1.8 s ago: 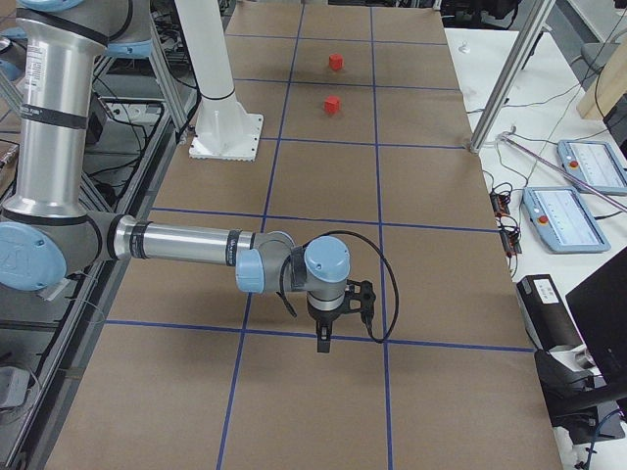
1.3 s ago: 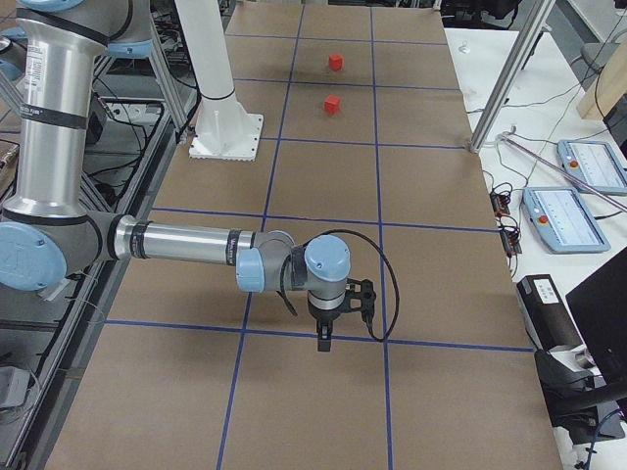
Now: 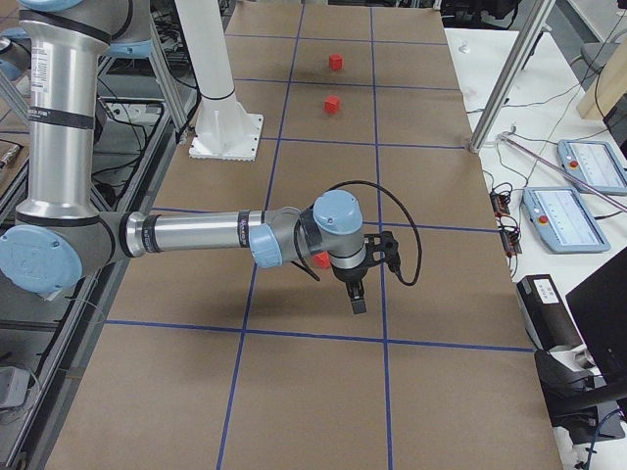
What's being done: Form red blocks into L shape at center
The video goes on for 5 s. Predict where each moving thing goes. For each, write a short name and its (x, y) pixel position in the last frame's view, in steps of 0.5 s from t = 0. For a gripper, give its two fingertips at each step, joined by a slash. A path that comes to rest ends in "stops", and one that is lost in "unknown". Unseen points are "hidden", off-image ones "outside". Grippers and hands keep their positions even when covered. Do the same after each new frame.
red cube block: (323, 257) (323, 257) (323, 257) (323, 257) (323, 257) (323, 257) (323, 257) (324, 256) (326, 251) (329, 246) (339, 200)
robot's right gripper: (353, 277)/(360, 309) (362, 260)/(364, 292) (360, 233)/(357, 261) (350, 226)/(344, 251) (340, 237)/(327, 258) (332, 245)/(318, 265) (332, 242)/(317, 262) (332, 243)/(318, 259) (332, 245)/(320, 259) (334, 232)/(326, 244) (341, 196)/(340, 207)

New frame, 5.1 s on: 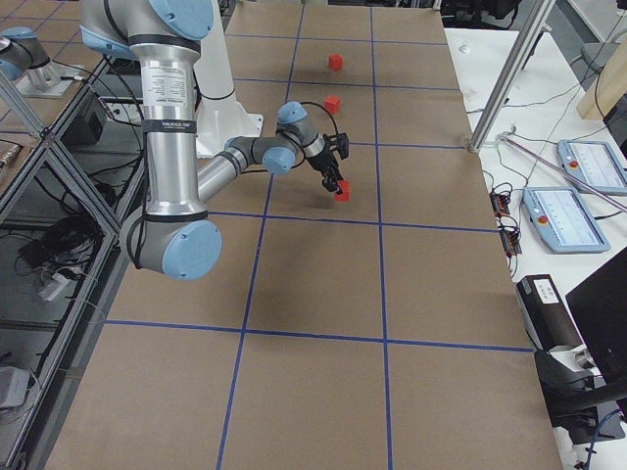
red cube block: (341, 191) (340, 161) (338, 139) (332, 138) (326, 136) stops
robot's left gripper: outside outside outside outside outside outside outside outside (382, 5)/(372, 13) (370, 42)/(361, 46) (357, 74)/(349, 80)
robot's right gripper: (342, 187)/(341, 198) (341, 141)/(342, 150) (335, 131)/(335, 139) (329, 130)/(328, 138) (327, 130)/(326, 138) (326, 131)/(325, 139) (325, 128)/(324, 139) (329, 119)/(328, 133) (359, 117)/(358, 133) (389, 149)/(394, 167) (395, 205)/(406, 229)

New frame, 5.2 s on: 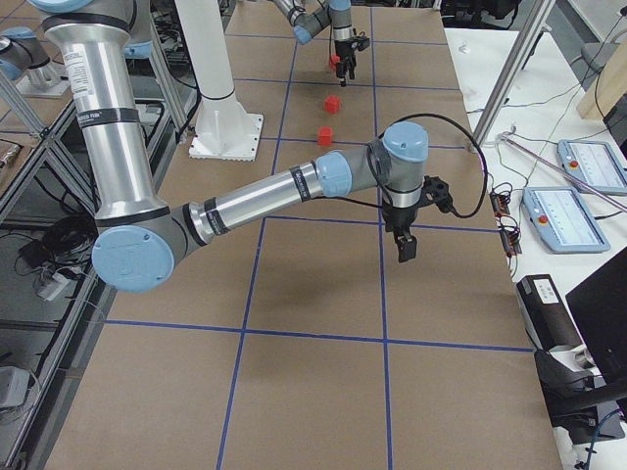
robot's left gripper: (352, 84)/(344, 90) (346, 94)/(337, 104) (342, 98)/(333, 107) (339, 100)/(331, 108) (334, 98)/(329, 104) (328, 98)/(326, 101) (331, 93)/(325, 103) (332, 93)/(326, 104) (334, 97)/(327, 108) (334, 101)/(329, 111) (336, 101)/(333, 108)
robot's right gripper: (390, 235)/(403, 263) (380, 260)/(393, 291) stops

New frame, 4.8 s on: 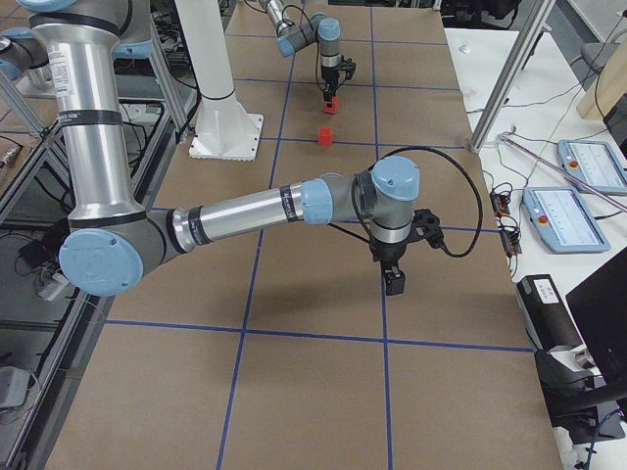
red cube block: (330, 105) (336, 101) (341, 103) (343, 120) (343, 133) (340, 135) stops
robot's left gripper: (334, 104)/(330, 110) (341, 97)/(338, 104) (351, 109)/(350, 116) (353, 125)/(351, 134) (345, 131)/(343, 140) (343, 133)/(341, 141) stops

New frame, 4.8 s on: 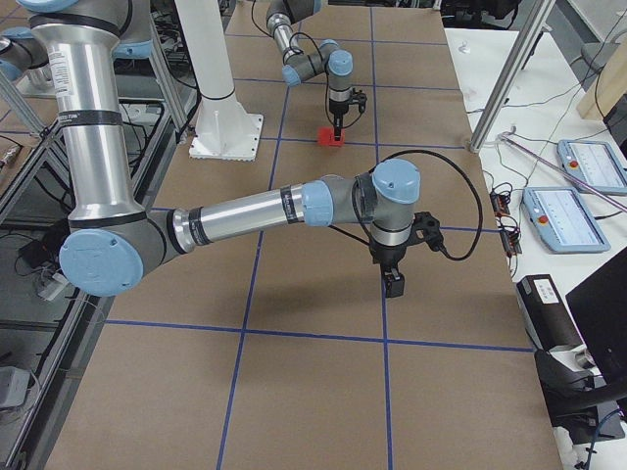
robot's left gripper: (339, 134)/(338, 143) (338, 135)/(337, 143) (338, 135)/(337, 143) (338, 135)/(337, 143) (338, 133)/(337, 144) (342, 126)/(340, 139) (353, 99)/(346, 111) (361, 67)/(350, 76) (355, 52)/(341, 58) (350, 49)/(336, 55) (348, 52)/(335, 58)

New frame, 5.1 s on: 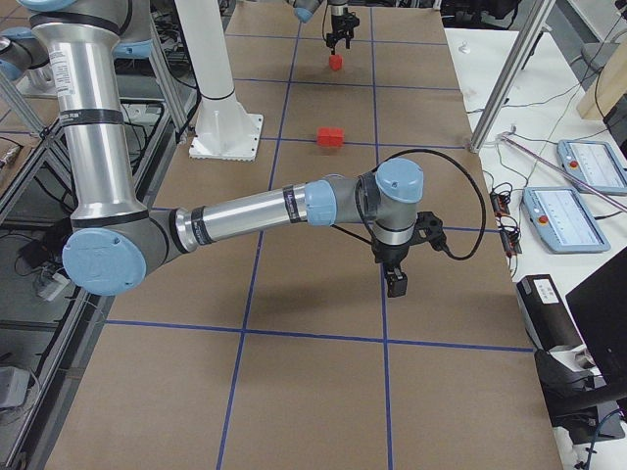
red cube block: (335, 62) (335, 62) (335, 62) (335, 62) (334, 62) (338, 63) (346, 64) (356, 63) (373, 58) (368, 64) (364, 69)
robot's left gripper: (348, 53)/(334, 58) (345, 58)/(331, 64) (342, 61)/(329, 67) (340, 64)/(326, 69) (338, 64)/(327, 69) (337, 67)/(328, 70) (340, 72)/(332, 74) (359, 69)/(349, 72) (376, 64)/(366, 68) (378, 65)/(367, 70) (369, 70)/(358, 72)

